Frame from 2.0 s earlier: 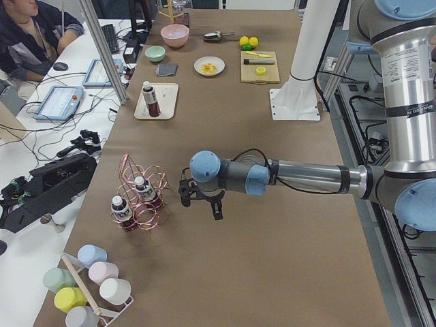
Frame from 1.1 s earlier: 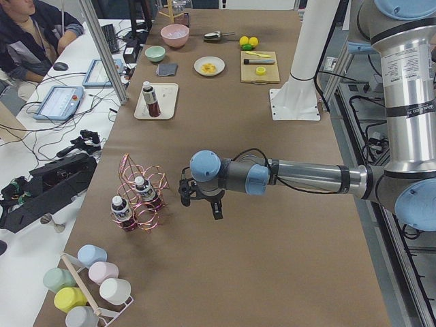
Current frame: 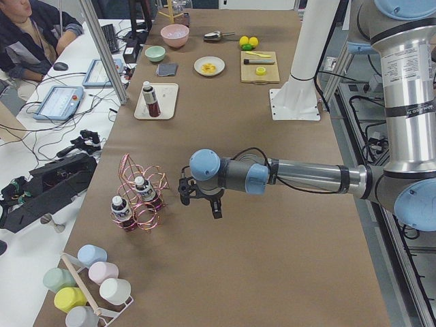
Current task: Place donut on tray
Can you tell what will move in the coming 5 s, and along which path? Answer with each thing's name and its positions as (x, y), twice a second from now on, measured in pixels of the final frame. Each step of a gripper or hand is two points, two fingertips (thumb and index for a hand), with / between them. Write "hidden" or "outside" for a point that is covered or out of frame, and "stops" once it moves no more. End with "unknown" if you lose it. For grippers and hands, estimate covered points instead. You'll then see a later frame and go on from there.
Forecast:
white round plate: (209, 66) (209, 66) (209, 66) (209, 66) (209, 66) (209, 66) (209, 66) (208, 67) (204, 68) (194, 68) (185, 76)
yellow donut: (208, 67) (208, 67) (208, 67) (208, 67) (208, 67) (208, 67) (208, 68) (207, 69) (203, 70) (194, 70) (184, 78)
seated person's hand: outside outside outside outside outside outside (95, 34)/(102, 34) (69, 45)/(73, 47) (50, 52)/(54, 56) outside outside
robot's right gripper: (227, 5)/(228, 1) (220, 10)/(222, 6) (214, 28)/(217, 23) (212, 48)/(216, 43) (211, 60)/(215, 55) (213, 63)/(217, 58) (215, 62)/(219, 59) (216, 61)/(216, 61) (215, 60)/(215, 60) (206, 60)/(207, 60) (195, 68)/(195, 68)

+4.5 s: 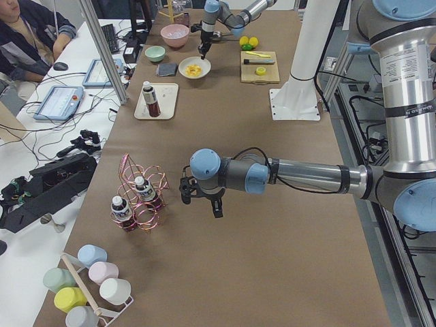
white round plate: (194, 68) (185, 76) (175, 84) (166, 88) (158, 92) stops
yellow donut: (193, 70) (184, 78) (174, 86) (165, 91) (157, 94) stops
robot's right gripper: (206, 60)/(206, 60) (195, 68)/(195, 68) (187, 76)/(187, 76) (180, 82)/(180, 82) (172, 86)/(172, 86) (168, 87)/(171, 86) (170, 81)/(180, 76) (184, 65)/(192, 59) (199, 42)/(204, 36) (211, 23)/(213, 17) (223, 12)/(223, 6)

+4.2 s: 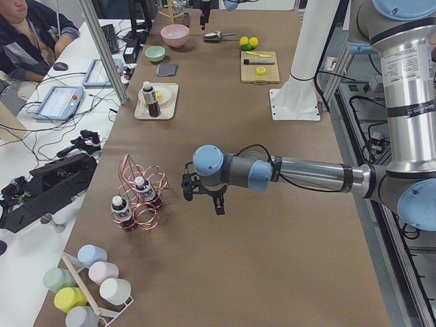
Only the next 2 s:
robot's right gripper: (205, 32)/(208, 25) (218, 17)/(218, 10) (226, 10)/(225, 4) stops

